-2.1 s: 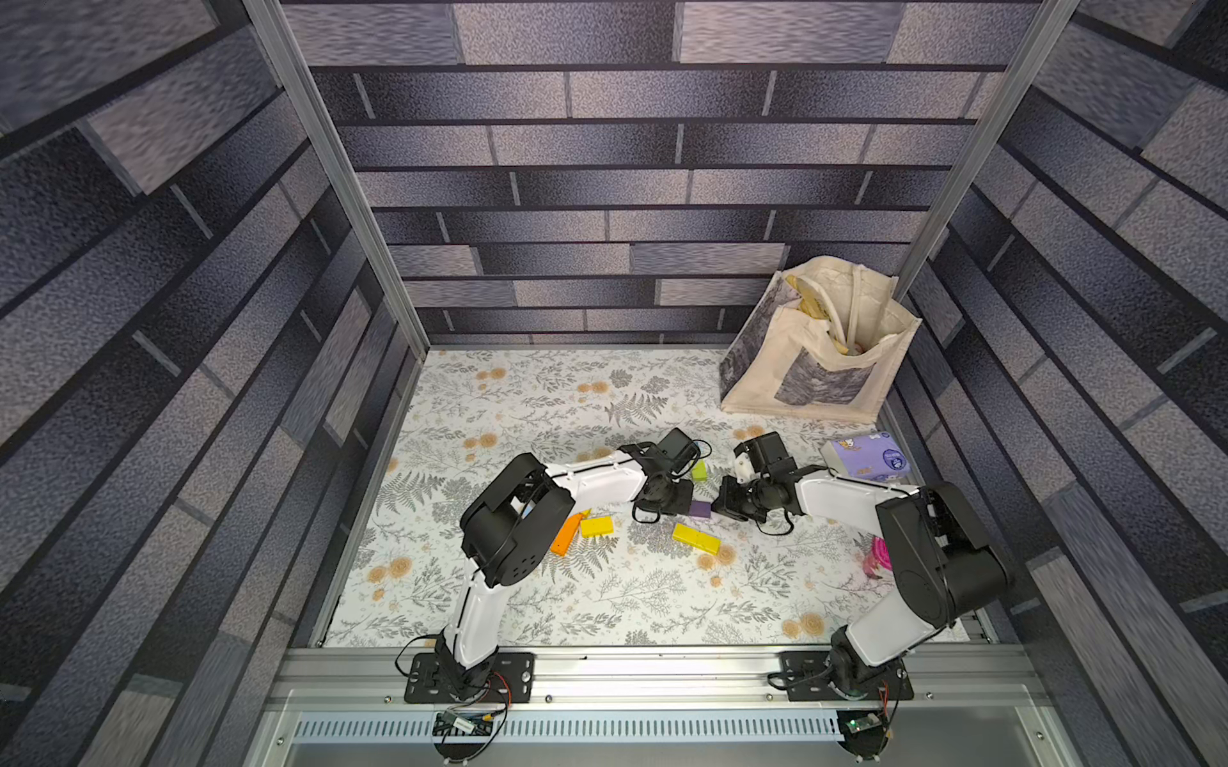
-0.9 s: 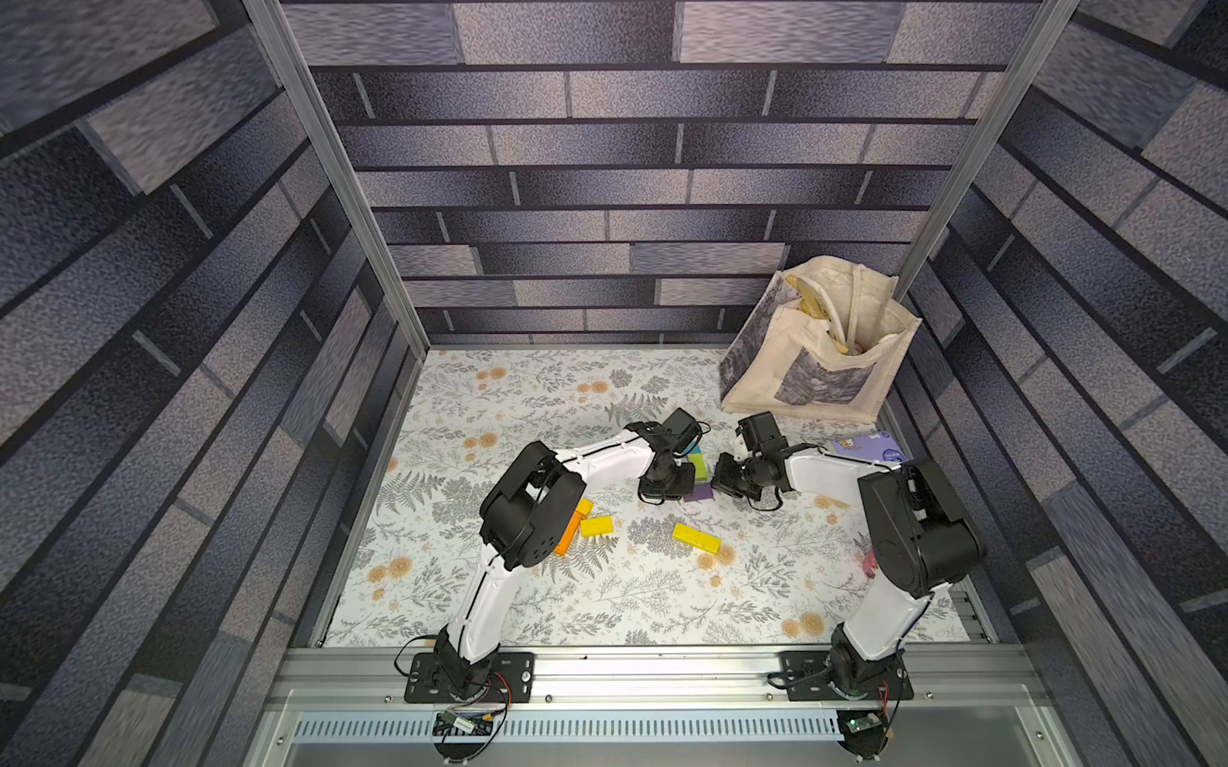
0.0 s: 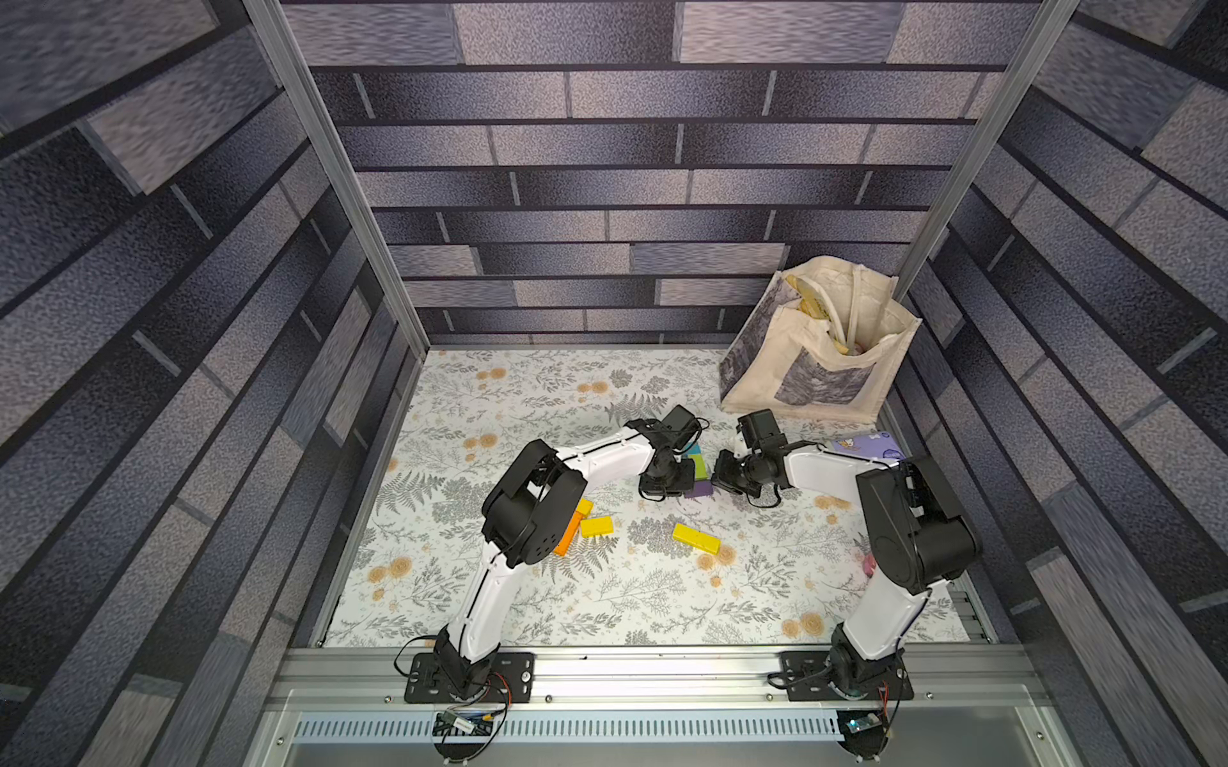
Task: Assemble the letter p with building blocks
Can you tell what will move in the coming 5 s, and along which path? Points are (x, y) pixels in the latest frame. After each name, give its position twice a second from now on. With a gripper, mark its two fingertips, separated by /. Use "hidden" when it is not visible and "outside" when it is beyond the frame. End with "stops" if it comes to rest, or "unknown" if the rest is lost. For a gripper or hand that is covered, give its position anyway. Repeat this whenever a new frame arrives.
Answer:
robot's left gripper: (681, 493)/(681, 493) (666, 483)/(672, 483) (674, 489)/(677, 489) (677, 491)/(678, 491) (678, 494)/(679, 494) (679, 498)/(679, 498) (679, 499)/(679, 499) (679, 497)/(680, 497) (681, 496)/(681, 496) (680, 495)/(680, 495) (644, 469)/(657, 468)
robot's right gripper: (711, 482)/(711, 483) (728, 494)/(728, 494) (728, 514)/(729, 514) (724, 503)/(724, 503) (722, 501)/(722, 501) (721, 500)/(721, 500) (716, 495)/(717, 495) (713, 491)/(713, 491) (712, 487)/(712, 487) (717, 491)/(717, 491) (713, 495)/(734, 495)

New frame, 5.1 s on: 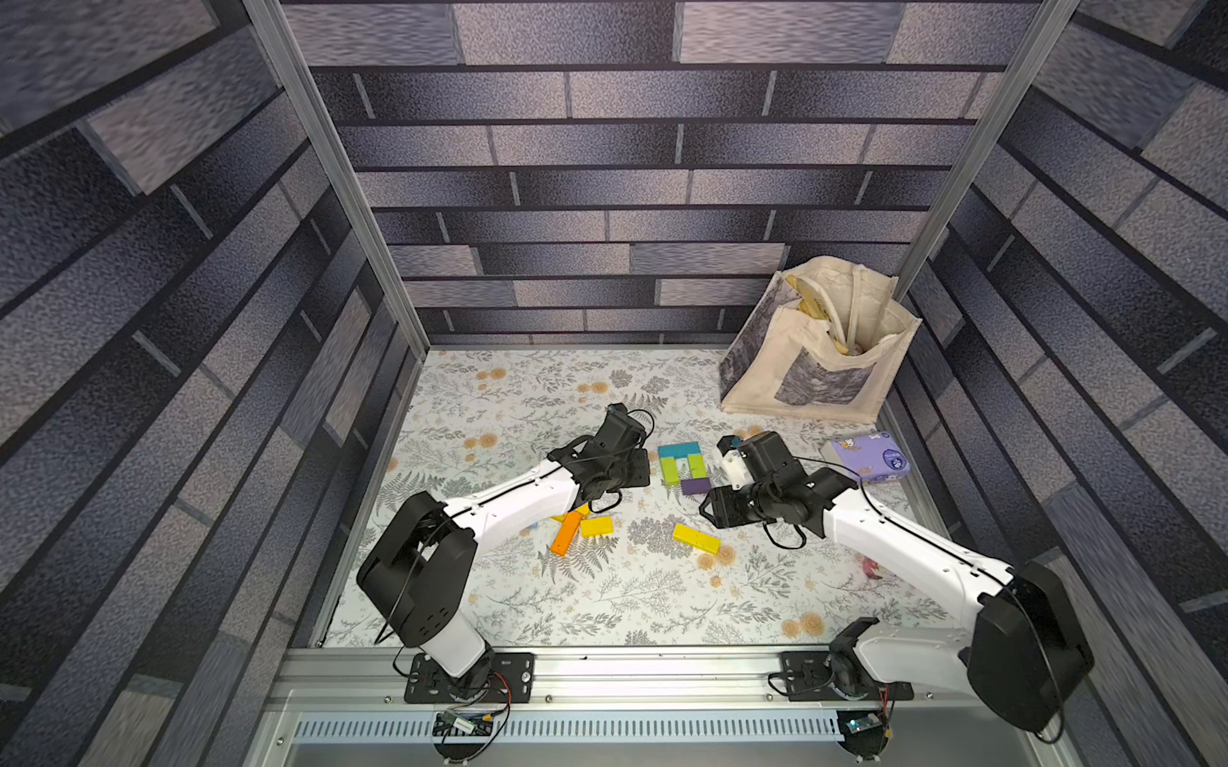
long yellow block: (697, 539) (697, 539) (697, 539) (697, 539) (698, 538) (694, 529) (678, 510) stops
robot's left gripper: (632, 466)/(646, 465) (586, 479)/(600, 476) (575, 479)/(588, 475) (577, 480)/(589, 475) (577, 480)/(589, 475) (580, 481)/(592, 476) (587, 480)/(600, 475) (591, 478)/(604, 474) (597, 483)/(610, 480) (648, 501)/(648, 501) (657, 517)/(657, 517)
robot's right gripper: (700, 511)/(723, 507) (689, 550)/(712, 533) (681, 545)/(701, 530) (681, 547)/(700, 533) (682, 549)/(699, 536) (678, 516)/(691, 510) (667, 504)/(680, 501) (669, 519)/(682, 516) (666, 517)/(690, 513) (698, 560)/(698, 561) (684, 553)/(685, 553)

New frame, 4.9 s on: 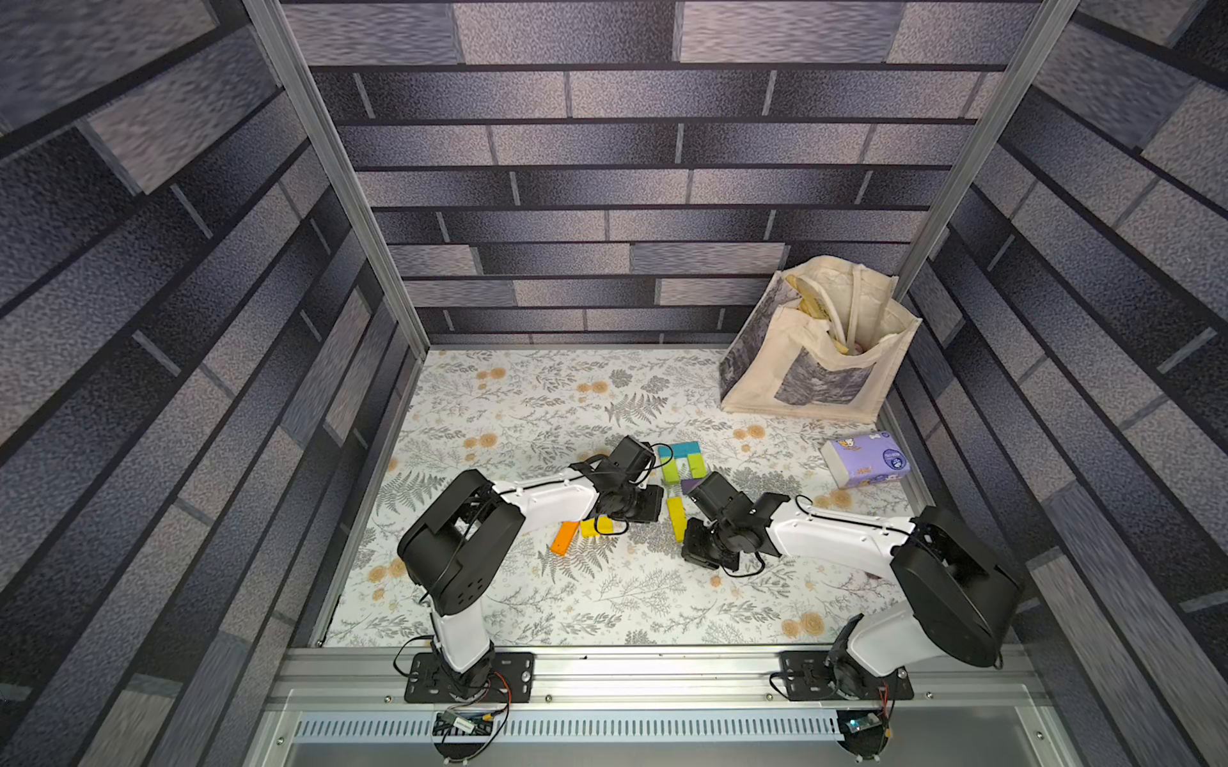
robot's left gripper: (658, 512)/(658, 512) (662, 518)/(662, 518) (669, 511)/(669, 511) (667, 508)/(667, 508) (648, 491)/(652, 491) (554, 442)/(572, 437) (531, 491)/(555, 478) (536, 491)/(557, 478) (543, 486)/(546, 484) (553, 486)/(554, 486) (560, 470)/(561, 470)
robot's right gripper: (687, 558)/(687, 558) (682, 544)/(682, 544) (682, 534)/(682, 534) (678, 527)/(678, 528) (691, 512)/(698, 516) (705, 461)/(721, 465) (663, 455)/(685, 456) (604, 496)/(620, 495) (604, 512)/(604, 512) (592, 514)/(592, 514) (596, 498)/(597, 498)

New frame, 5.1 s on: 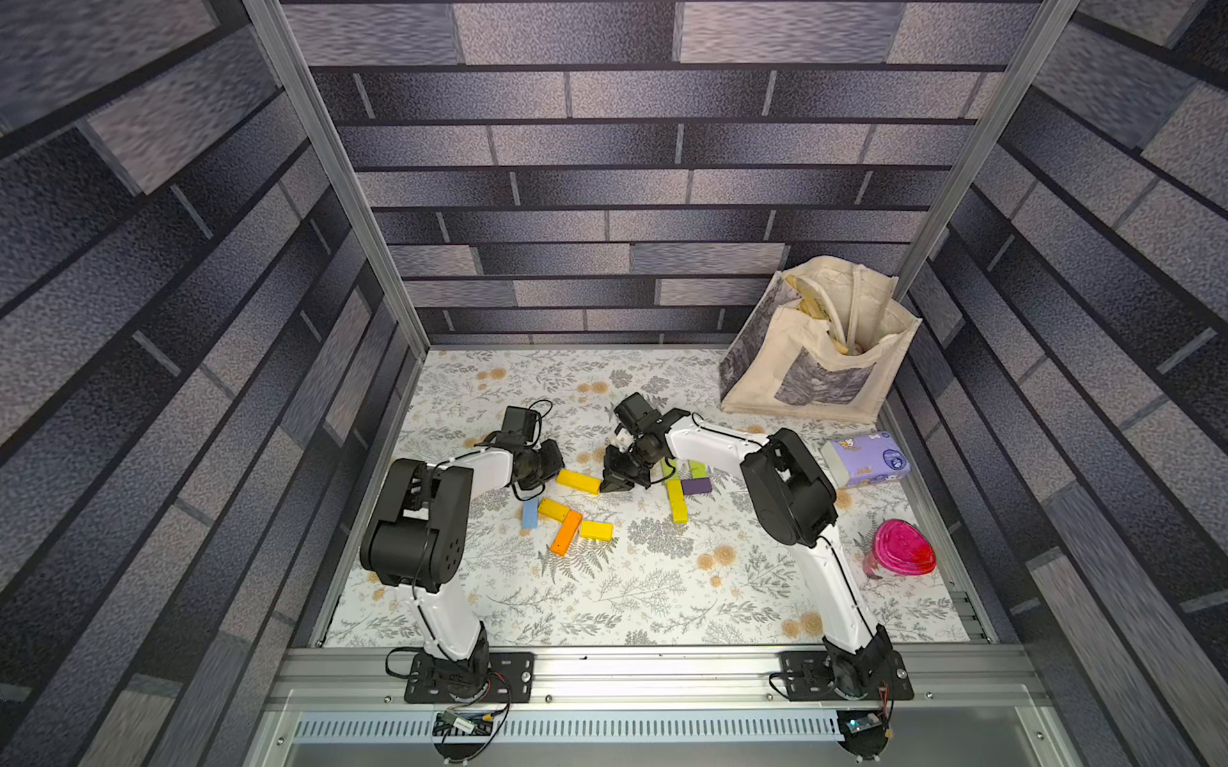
long amber block: (578, 481) (591, 476) (589, 477) (590, 477) (594, 473) stops
robot's left gripper: (561, 468)/(561, 468) (587, 464)/(587, 464) (563, 470)/(564, 470) (563, 494)/(563, 494) (572, 486)/(573, 486) (577, 475)/(577, 475) (570, 476)/(571, 476) (534, 462)/(550, 452) (511, 484)/(527, 471) (501, 490)/(515, 474) (502, 490)/(516, 474)
robot's right gripper: (602, 488)/(602, 488) (609, 462)/(609, 462) (611, 463)/(611, 464) (610, 467)/(610, 467) (612, 465)/(612, 465) (620, 467)/(621, 467) (629, 468)/(632, 469) (593, 486)/(612, 474) (597, 537)/(613, 515) (596, 547)/(610, 524) (601, 542)/(608, 530)

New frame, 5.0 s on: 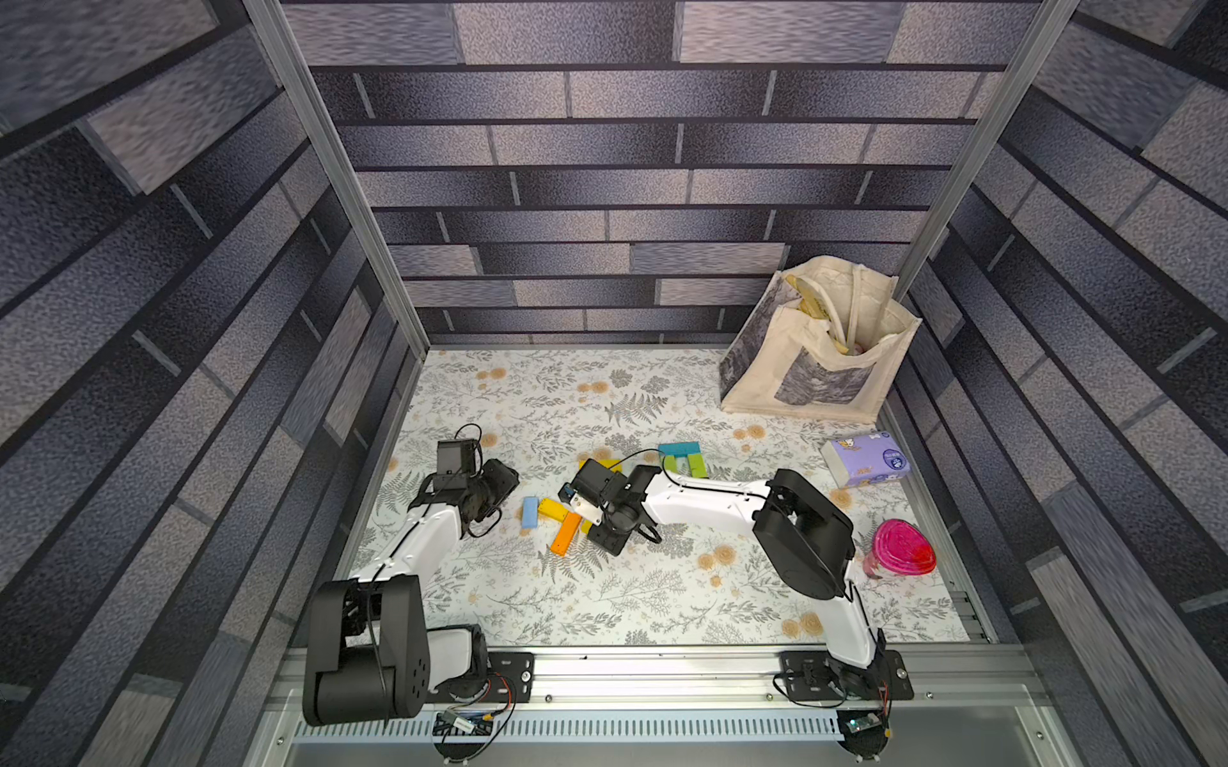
short yellow block: (597, 529) (608, 510) hidden hidden hidden hidden (621, 489) stops
robot's left gripper: (502, 490)/(516, 474) (530, 482)/(546, 468) (546, 488)/(563, 475) (548, 488)/(565, 475) (548, 489)/(566, 475) (556, 490)/(573, 477) (601, 482)/(602, 481) stops
robot's right gripper: (601, 542)/(608, 530) (612, 518)/(622, 507) (632, 488)/(645, 482) (629, 498)/(643, 494) (621, 501)/(634, 498) (619, 486)/(639, 484) (646, 472)/(646, 472) (636, 489)/(637, 489) (627, 491)/(628, 491) stops

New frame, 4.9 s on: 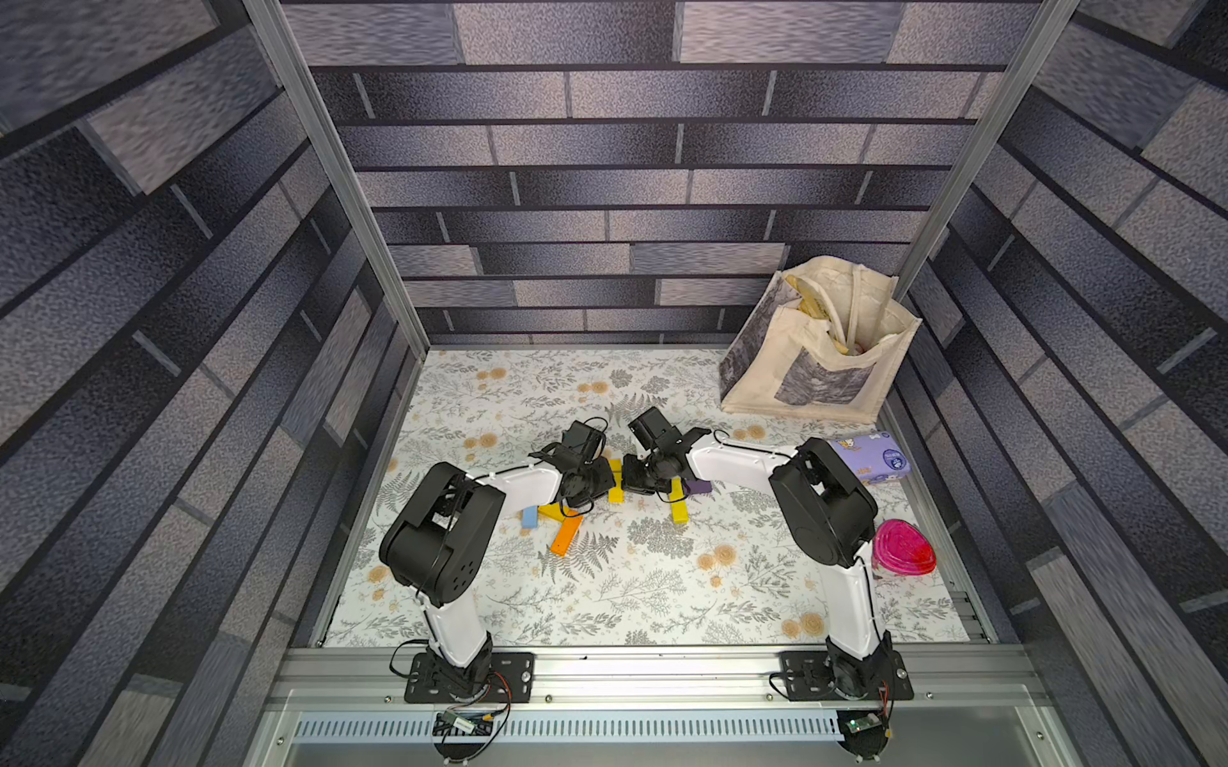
robot's left gripper: (607, 487)/(607, 487) (606, 487)/(607, 487) (606, 487)/(606, 486) (589, 477)/(589, 477) (542, 475)/(556, 468) (538, 474)/(556, 455) (539, 489)/(555, 469) (543, 510)/(558, 491) (544, 515)/(559, 495) stops
robot's right gripper: (625, 488)/(625, 488) (625, 487)/(625, 487) (625, 486)/(625, 486) (631, 485)/(631, 485) (624, 462)/(632, 463) (620, 455)/(635, 455) (626, 460)/(641, 460) (626, 460)/(641, 460) (625, 463)/(642, 463) stops

